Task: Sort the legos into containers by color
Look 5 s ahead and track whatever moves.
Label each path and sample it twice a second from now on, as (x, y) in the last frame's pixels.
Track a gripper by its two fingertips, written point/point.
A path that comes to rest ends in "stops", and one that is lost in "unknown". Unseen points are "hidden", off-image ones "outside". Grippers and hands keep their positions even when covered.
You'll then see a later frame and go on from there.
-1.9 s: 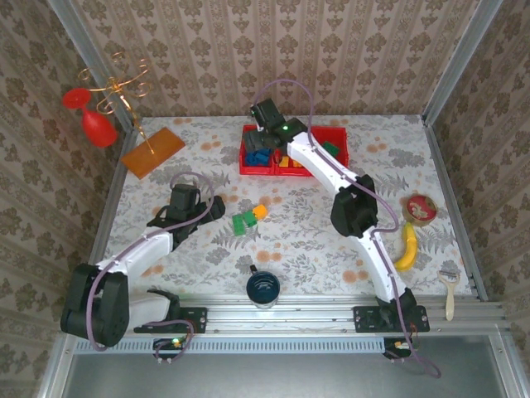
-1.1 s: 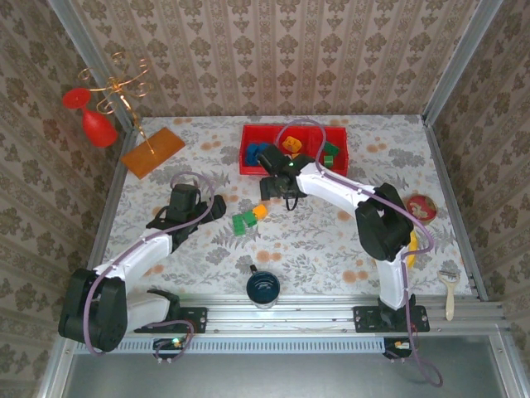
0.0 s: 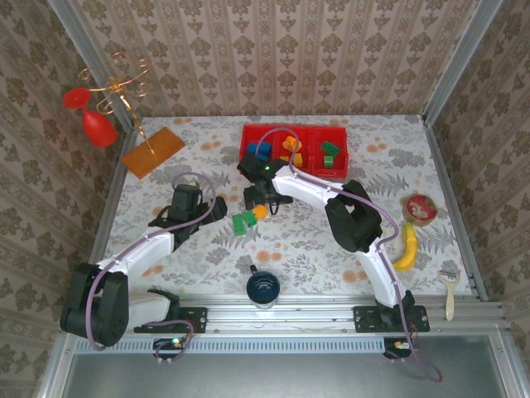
orange lego brick: (260, 211) (263, 216) (266, 220) (269, 224) hidden hidden hidden hidden hidden hidden hidden
robot's left gripper: (194, 213)/(220, 204) (195, 213)/(220, 205) (195, 213)/(221, 205) (195, 213)/(221, 205) (195, 214)/(221, 206) (195, 214)/(221, 206) (195, 214)/(221, 206) (195, 214)/(221, 206) (195, 214)/(221, 206) (206, 214)/(233, 208) (213, 215)/(239, 210)
robot's right gripper: (256, 203)/(283, 199) (262, 208)/(282, 204) (270, 215)/(289, 212) (265, 222)/(288, 216) (264, 232)/(285, 226) (269, 230)/(283, 226) (272, 227)/(283, 224) (284, 195)/(295, 194) (286, 151)/(298, 149) (285, 146)/(295, 144) (288, 145)/(302, 143)

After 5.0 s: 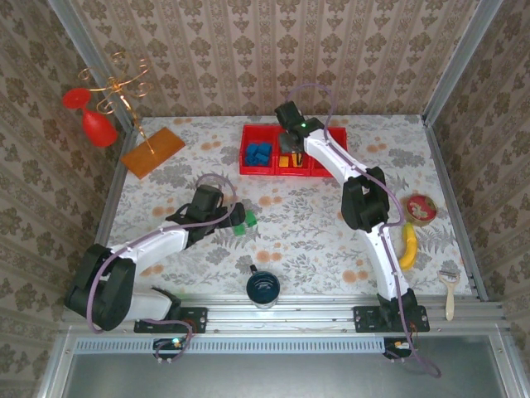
long green lego brick: (238, 225) (238, 225) (238, 225) hidden hidden hidden hidden hidden hidden (259, 180) (294, 153)
robot's left gripper: (212, 215)/(239, 211) (215, 214)/(242, 210) (224, 218)/(248, 216) (229, 230)/(250, 232) (230, 230)/(248, 232) (230, 229)/(246, 231) (236, 226)/(244, 227) (236, 226)/(244, 227) (237, 218)/(245, 219) (252, 189)/(260, 190) (291, 155)/(298, 157)
robot's right gripper: (288, 145)/(302, 143) (285, 144)/(303, 141) (290, 154)/(314, 151) (293, 171)/(322, 170) (293, 171)/(323, 172) (293, 171)/(323, 172) (293, 171)/(323, 172) (293, 171)/(323, 172) (297, 171)/(326, 173) (316, 169)/(347, 174) (337, 169)/(369, 177)

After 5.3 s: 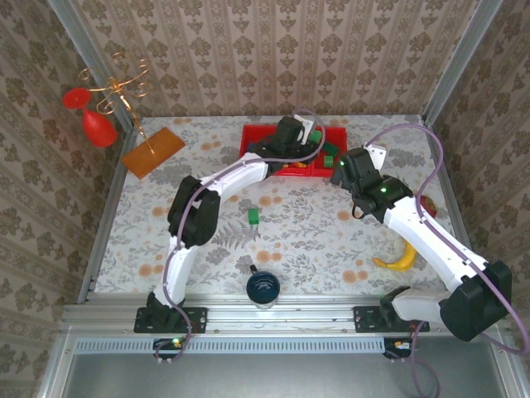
long green lego brick: (315, 137) (328, 135) (326, 156) stops
robot's left gripper: (309, 145)/(315, 147) (324, 136)/(331, 139) (320, 132)/(333, 136) (306, 130)/(323, 136) (240, 142)/(269, 146) (177, 185)/(207, 179) (164, 206)/(193, 196) (164, 211)/(192, 200) (166, 214)/(193, 202) stops
robot's right gripper: (345, 169)/(377, 179) (346, 168)/(378, 179) (347, 168)/(379, 178) (344, 166)/(376, 177) (313, 176)/(344, 181) (271, 189)/(301, 189) (250, 207)/(275, 204) (245, 218)/(267, 214) (249, 220)/(264, 217) (263, 218)/(271, 216) (305, 184)/(314, 185)

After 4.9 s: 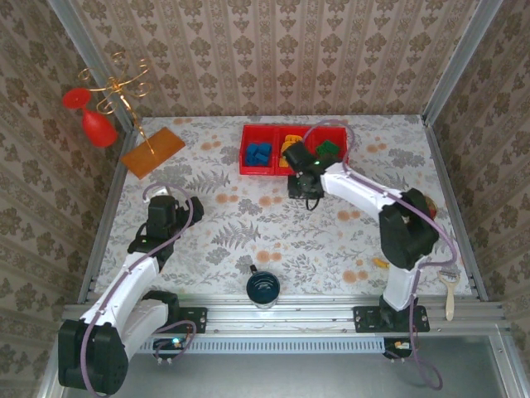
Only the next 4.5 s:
robot's left gripper: (167, 215)/(193, 202) (167, 212)/(193, 200) (170, 212)/(196, 200) (173, 212)/(198, 200) (171, 205)/(198, 194) (156, 187)/(187, 181) (150, 188)/(180, 185) (161, 191)/(189, 191) (168, 186)/(195, 189) (169, 185)/(196, 189)
robot's right gripper: (296, 193)/(305, 193) (328, 158)/(337, 159) (326, 142)/(334, 142) (326, 144)/(340, 144) (329, 148)/(347, 149) (351, 157)/(383, 161) (365, 178)/(396, 184) (363, 179)/(393, 182) (353, 187)/(381, 187) (352, 185)/(380, 185)

